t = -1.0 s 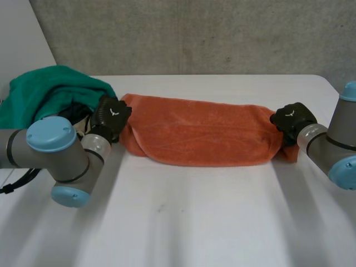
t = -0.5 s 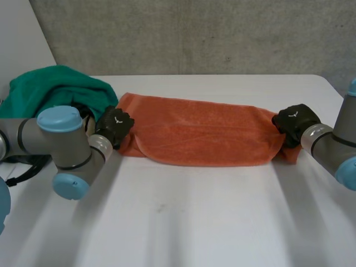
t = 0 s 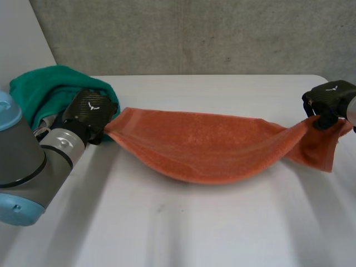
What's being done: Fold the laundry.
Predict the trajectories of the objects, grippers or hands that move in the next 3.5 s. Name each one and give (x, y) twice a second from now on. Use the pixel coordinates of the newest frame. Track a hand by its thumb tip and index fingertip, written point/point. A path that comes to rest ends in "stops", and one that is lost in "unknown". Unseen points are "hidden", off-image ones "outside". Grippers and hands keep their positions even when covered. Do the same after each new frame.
orange towel: (225, 145) (214, 137) (213, 136) (212, 134) (211, 106) (203, 34) (209, 78) (218, 150)
left robot hand: (106, 132)/(113, 120) (108, 136)/(117, 122) (104, 136)/(111, 122) (99, 135)/(106, 122) (89, 145)/(96, 132) outside outside (107, 165)/(113, 154)
right robot hand: (315, 123)/(309, 113) (288, 104)/(281, 61) (296, 112)/(288, 82) (305, 119)/(295, 102) (333, 135)/(322, 120) outside outside (354, 166)/(347, 151)

